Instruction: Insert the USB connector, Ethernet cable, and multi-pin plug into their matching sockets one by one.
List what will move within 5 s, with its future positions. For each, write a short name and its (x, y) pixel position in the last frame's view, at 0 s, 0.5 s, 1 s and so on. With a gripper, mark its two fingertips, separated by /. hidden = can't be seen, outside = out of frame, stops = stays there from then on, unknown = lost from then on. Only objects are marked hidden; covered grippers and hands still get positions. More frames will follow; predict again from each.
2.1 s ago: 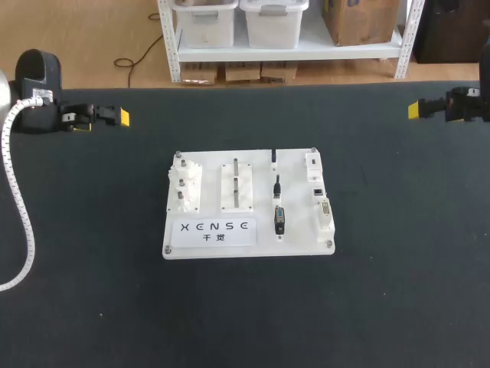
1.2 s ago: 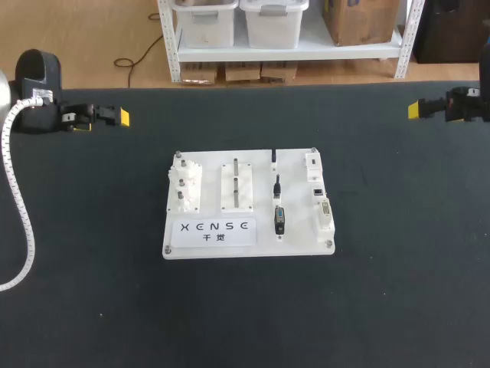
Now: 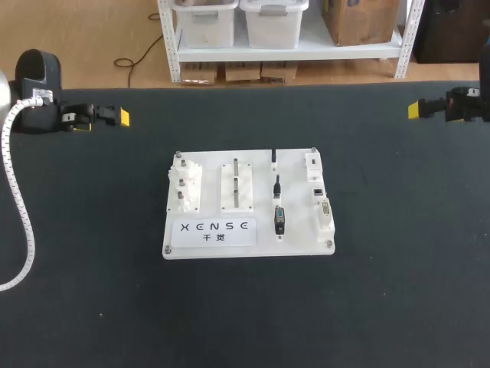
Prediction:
robot's right gripper: (412, 114)/(446, 117) (410, 114)/(444, 116) (372, 118)/(408, 117) (311, 136)/(351, 130) (280, 149)/(321, 141) (260, 153)/(300, 146) (255, 156)/(297, 153) (254, 156)/(297, 155) (255, 156)/(297, 155) (254, 157)/(297, 158) (258, 155)/(290, 156)

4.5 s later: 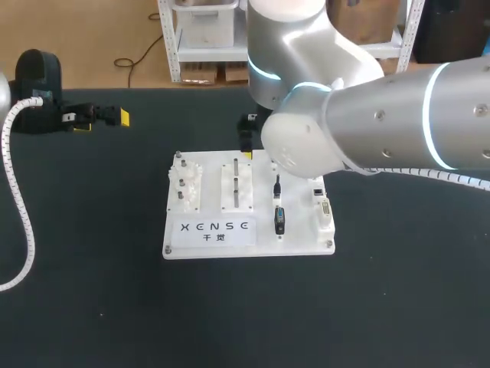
black USB connector: (274, 156) (273, 156) (273, 156) (278, 148) (288, 142) (313, 148) (317, 154) stops
robot's right gripper: (254, 157)/(297, 158) (258, 155)/(290, 156) (269, 156)/(277, 156) (272, 150)/(276, 150) (287, 139)/(291, 140) (313, 149)/(318, 150) (318, 154)/(322, 155) stops

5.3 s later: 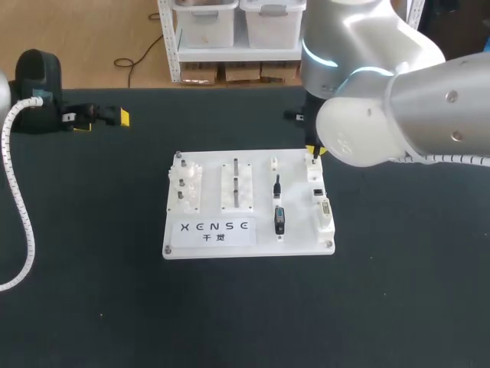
robot's right gripper: (316, 152)/(321, 152) (315, 153)/(319, 153) (315, 153)/(320, 153) (315, 152)/(319, 152) (314, 154)/(318, 154) (314, 157)/(318, 157) (315, 160)/(320, 160) (312, 159)/(325, 160) (287, 148)/(330, 150) (268, 170)/(314, 172) (259, 181)/(305, 182)

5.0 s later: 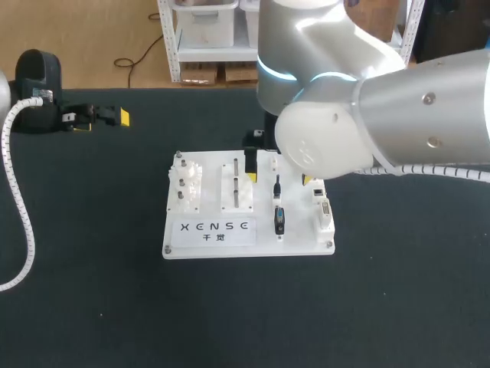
black Ethernet plug: (277, 187) (277, 187) (277, 187) (277, 185) (277, 182) (280, 179) (299, 172) (316, 176) (321, 181) stops
robot's right gripper: (259, 181)/(305, 182) (256, 188)/(301, 186) (260, 192)/(298, 192) (275, 196)/(289, 196) (276, 194)/(283, 194) (276, 186)/(283, 185) (297, 177)/(304, 177) (315, 181)/(322, 181) (320, 188)/(327, 188) stops

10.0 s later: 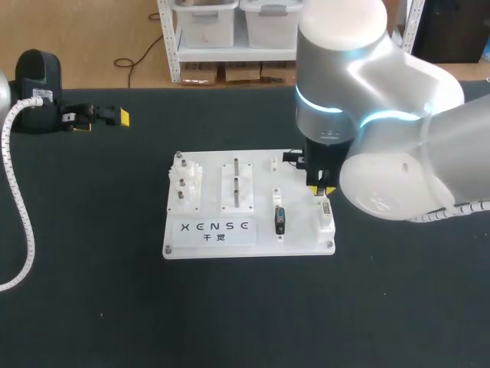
robot's right gripper: (320, 191)/(328, 192) (323, 192)/(331, 193) (321, 193)/(329, 194) (319, 192)/(326, 192) (319, 193)/(326, 194) (322, 193)/(329, 194) (322, 192)/(329, 193) (302, 183)/(336, 186) (290, 181)/(339, 187) (276, 206)/(325, 210) (271, 220)/(321, 221)

